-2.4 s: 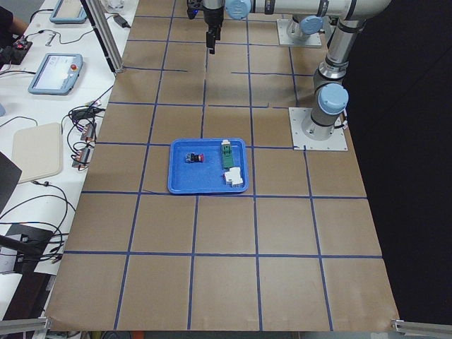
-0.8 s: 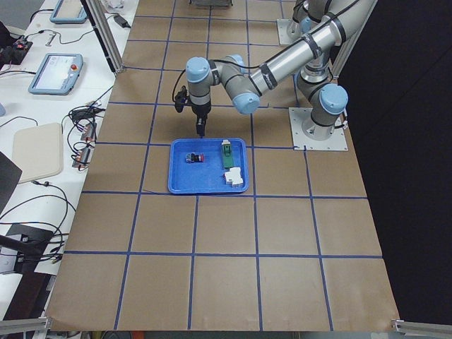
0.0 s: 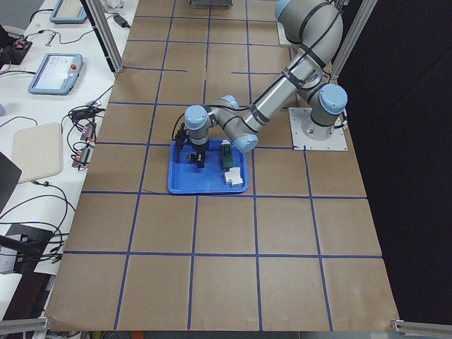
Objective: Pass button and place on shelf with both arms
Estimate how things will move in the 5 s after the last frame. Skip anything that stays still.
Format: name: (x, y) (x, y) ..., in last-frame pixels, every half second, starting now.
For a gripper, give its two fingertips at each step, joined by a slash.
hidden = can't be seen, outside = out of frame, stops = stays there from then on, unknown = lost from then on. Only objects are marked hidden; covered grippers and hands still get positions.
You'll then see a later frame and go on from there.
red and black push button: (195, 157) (191, 148) (187, 138) (184, 120) (185, 73) hidden hidden hidden hidden hidden hidden
robot's left gripper: (203, 165)/(204, 148) (203, 164)/(205, 152) (198, 160)/(200, 153) (190, 131)/(195, 124) (187, 81)/(195, 78) (194, 46)/(201, 45) (201, 12)/(209, 13) outside outside stops

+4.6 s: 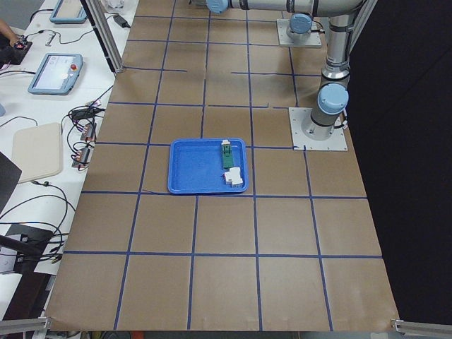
robot's left gripper: outside outside outside outside outside outside outside (196, 2)/(216, 5) (191, 24)/(210, 23) (194, 39)/(208, 31) (205, 45)/(210, 33)

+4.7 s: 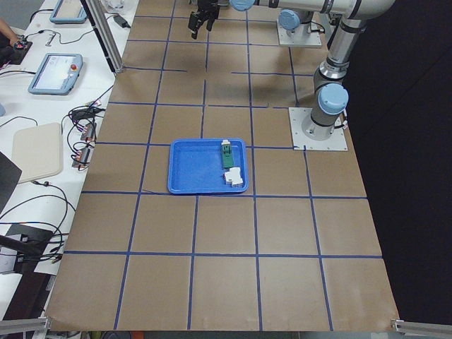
robot's left gripper: (199, 43)/(210, 33) (209, 45)/(213, 32) (210, 45)/(211, 32) stops

